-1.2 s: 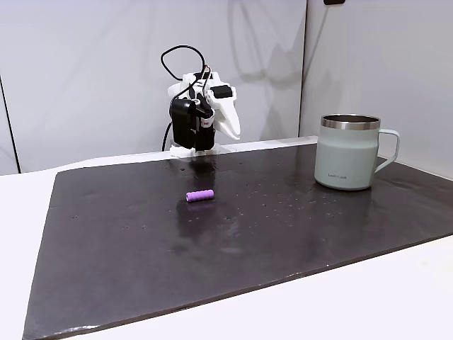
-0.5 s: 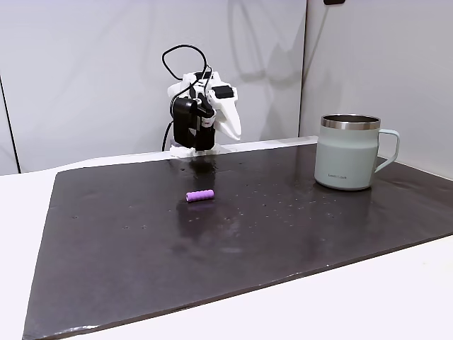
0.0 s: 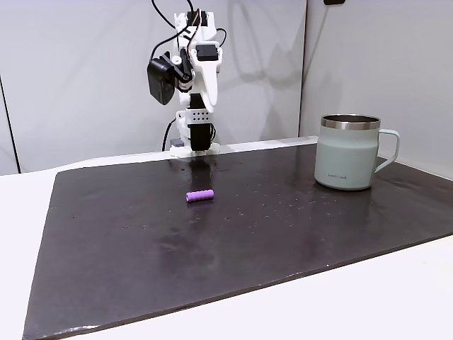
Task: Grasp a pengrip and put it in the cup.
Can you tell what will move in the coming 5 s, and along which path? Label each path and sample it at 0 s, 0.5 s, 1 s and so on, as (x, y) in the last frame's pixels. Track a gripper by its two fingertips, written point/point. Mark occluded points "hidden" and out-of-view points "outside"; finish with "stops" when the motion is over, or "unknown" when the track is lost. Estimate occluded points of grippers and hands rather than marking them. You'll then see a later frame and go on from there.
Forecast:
purple pen grip: (200, 195) (200, 195) (200, 195) (200, 195) (200, 195) (196, 191) (180, 127) (205, 90) (262, 80) (325, 73) (343, 94)
white robot gripper: (214, 106)/(212, 112) (212, 133)/(206, 135) (209, 160)/(199, 159) (207, 188)/(193, 182) (203, 202)/(191, 193) (195, 195)/(191, 192) (179, 130)/(177, 127) (204, 92)/(201, 90) (263, 80)/(257, 80) (328, 72)/(319, 74) (354, 90)/(340, 94)

